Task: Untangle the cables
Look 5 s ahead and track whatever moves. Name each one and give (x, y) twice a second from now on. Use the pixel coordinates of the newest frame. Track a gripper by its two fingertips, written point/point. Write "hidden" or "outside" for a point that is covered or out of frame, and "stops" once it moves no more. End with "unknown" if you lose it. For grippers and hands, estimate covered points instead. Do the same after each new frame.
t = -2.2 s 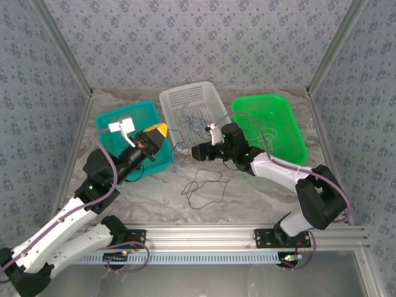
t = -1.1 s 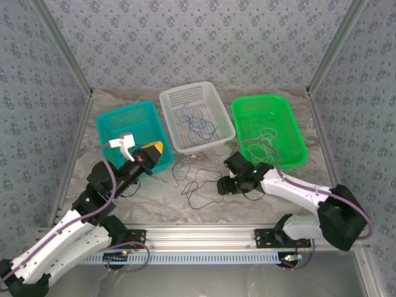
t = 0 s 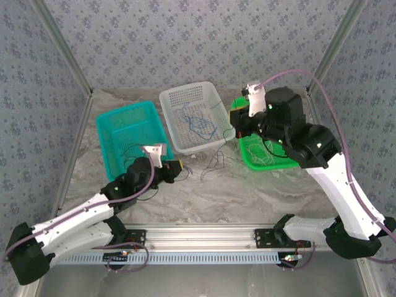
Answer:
thin black cable: (217, 147) (210, 132) (202, 123) (190, 113) (155, 109) (138, 139) (137, 150) (136, 152) (135, 151) stops
robot's left gripper: (180, 162)/(181, 162) (179, 161)/(197, 166) (184, 141)/(203, 154) (194, 124)/(201, 128) (143, 106)/(143, 106) (132, 130)/(132, 130) (134, 142)/(135, 141) (125, 149)/(145, 140) (130, 149)/(149, 141) (132, 154)/(150, 146) (131, 155)/(149, 146)
robot's right gripper: (231, 113)/(231, 113) (227, 95)/(228, 95) (211, 82)/(211, 81) (193, 71)/(193, 71) (156, 64)/(156, 64) (141, 94)/(144, 94) (138, 112)/(155, 113) (175, 133)/(189, 128) (196, 181)/(203, 168) (178, 180)/(182, 167) (173, 178)/(176, 169)

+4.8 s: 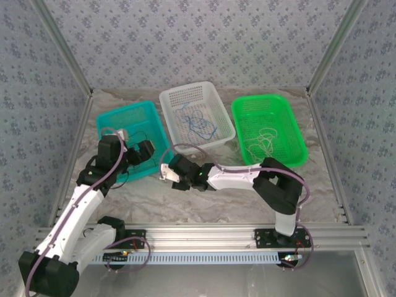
thin black cable: hidden hidden hidden hidden (193, 161) (194, 162) (197, 161) (201, 160) (206, 168) (208, 170) (209, 170)
robot's left gripper: (131, 155)/(149, 146) (130, 157)/(148, 148) (137, 154)/(154, 149) (168, 159)/(181, 165) (187, 164)/(198, 177) (198, 167)/(202, 174) (201, 171)/(201, 171) (196, 161)/(196, 161) (200, 164)/(200, 164) (208, 164)/(208, 164) (208, 163)/(208, 163)
robot's right gripper: (175, 181)/(178, 169) (173, 172)/(173, 171) (183, 163)/(183, 162) (193, 155)/(193, 154) (191, 150)/(192, 149) (192, 150)/(193, 150) (195, 147)/(196, 147) (210, 156)/(210, 156) (222, 156)/(231, 153) (216, 163)/(230, 159) (209, 163)/(224, 159)

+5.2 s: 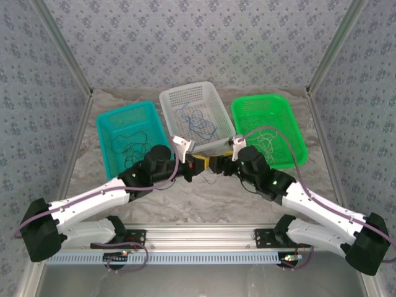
thin black cable: (209, 171) (207, 162) (171, 171) (194, 166) (201, 164) (201, 162) (200, 161) (200, 162) (201, 165) (202, 167) (203, 159)
robot's left gripper: (208, 161)/(208, 161) (201, 163)/(201, 163) (176, 158)/(176, 158) (184, 161)/(184, 161) (187, 160)/(187, 160) (188, 158)/(188, 158) (188, 156)/(188, 156) (185, 155)/(185, 155) (187, 157)/(187, 157) (189, 157)/(189, 157) (171, 140)/(185, 144)
robot's right gripper: (211, 157)/(225, 154) (225, 152)/(238, 152) (247, 163)/(258, 168) (229, 165)/(244, 165) (214, 168)/(230, 161) (201, 172)/(217, 164) (200, 171)/(214, 160) (215, 162)/(230, 153) (203, 167)/(218, 154) (194, 159)/(200, 152) (194, 158)/(195, 158)

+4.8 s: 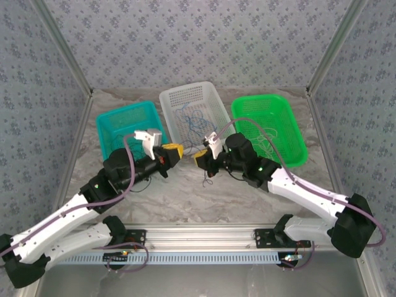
thin black cable: (200, 163) (206, 153) (211, 151) (212, 151) (213, 149) (212, 148) (213, 147) (218, 149) stops
robot's left gripper: (182, 147)/(182, 147) (157, 144)/(178, 146) (186, 166)/(195, 171) (202, 170)/(210, 180) (201, 166)/(210, 176) (202, 161)/(210, 169) (204, 159)/(204, 159) (188, 159)/(188, 159) (193, 165)/(201, 171) (212, 170)/(219, 179) (217, 164)/(224, 172)
robot's right gripper: (194, 158)/(194, 157) (201, 146)/(201, 146) (204, 145)/(204, 145) (204, 144)/(205, 144) (204, 141)/(204, 141) (202, 142)/(202, 142) (203, 144)/(204, 144) (220, 145)/(220, 145) stops

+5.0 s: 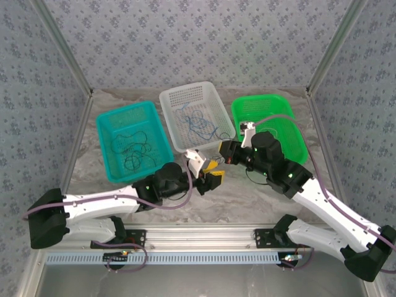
thin black cable: (221, 150) (220, 148) (223, 147) (231, 148) (234, 148) (233, 148) (230, 147) stops
robot's left gripper: (217, 164)/(224, 172) (210, 156)/(219, 162) (217, 162)/(217, 162) (204, 169)/(204, 169) (191, 168)/(191, 168) (178, 168)/(178, 168) (189, 163)/(199, 173) (212, 159)/(220, 168) (215, 161)/(223, 169) (223, 166)/(223, 166) (212, 175)/(212, 175)
robot's right gripper: (219, 145)/(220, 145) (220, 144)/(221, 144) (223, 142)/(224, 142) (230, 141)/(231, 142) (230, 146)/(230, 146) (234, 142)/(234, 143) (231, 143)/(232, 143) (230, 142)/(230, 142) (230, 140)/(230, 140) (230, 139)/(230, 139) (240, 134)/(241, 134)

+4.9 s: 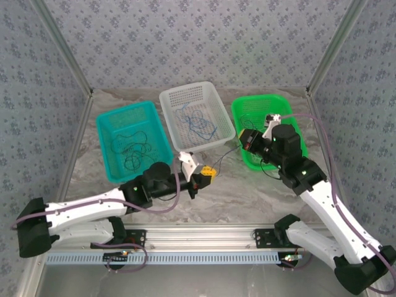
thin black cable: (233, 144) (218, 155) (186, 157) (158, 167) (140, 137) (124, 119) (136, 145) (141, 148) (141, 148) (140, 149) (138, 150)
robot's left gripper: (216, 172)/(216, 172) (189, 174)/(189, 174) (166, 159)/(166, 159) (136, 135)/(136, 135) (120, 114)/(120, 114) (102, 94)/(102, 94) (112, 128)/(129, 123) (125, 137)/(148, 136) (122, 141)/(144, 143) (119, 141)/(139, 142) (118, 142)/(139, 142)
robot's right gripper: (241, 133)/(241, 133) (229, 146)/(229, 146) (194, 165)/(200, 168) (197, 150)/(213, 156) (212, 155)/(228, 159) (217, 159)/(233, 163) (223, 160)/(243, 161) (264, 148)/(288, 150) (262, 146)/(284, 145) (262, 138)/(284, 138) (263, 138)/(284, 138)

